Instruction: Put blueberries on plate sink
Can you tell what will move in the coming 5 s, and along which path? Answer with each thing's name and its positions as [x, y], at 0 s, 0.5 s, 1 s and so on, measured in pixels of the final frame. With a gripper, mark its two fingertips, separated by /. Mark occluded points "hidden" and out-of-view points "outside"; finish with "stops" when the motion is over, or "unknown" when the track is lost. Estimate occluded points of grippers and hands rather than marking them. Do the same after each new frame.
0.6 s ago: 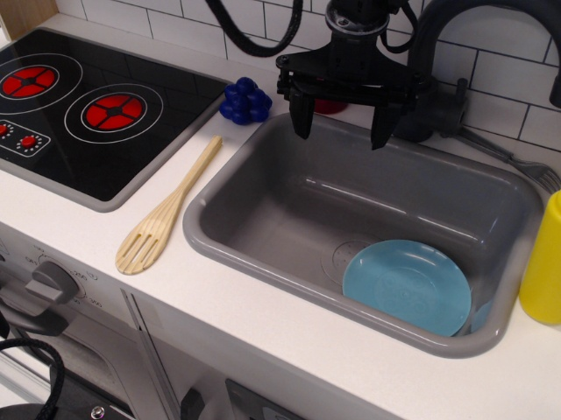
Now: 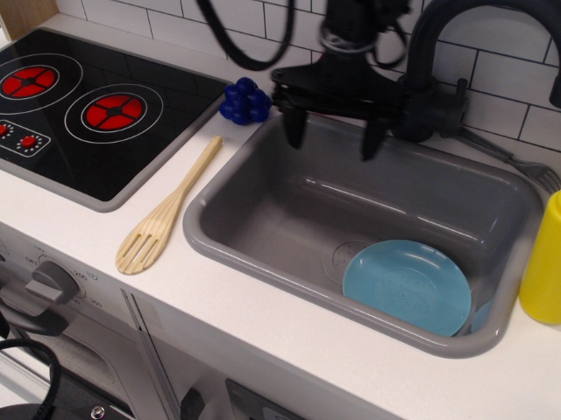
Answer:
blue toy blueberry cluster: [245, 102] [245, 102] [245, 102] [245, 102] [245, 102] [241, 106] [242, 108] [253, 107] [288, 139] [346, 209] [384, 247]
black robot gripper: [295, 147]/[368, 159] [248, 118]/[317, 125] [200, 89]/[266, 90] [207, 91]/[272, 94] [212, 95]/[272, 97] [217, 98]/[263, 101] [219, 99]/[262, 102] [230, 99]/[273, 102] [264, 129]/[310, 133] [323, 197]/[371, 204] [353, 229]/[410, 233]

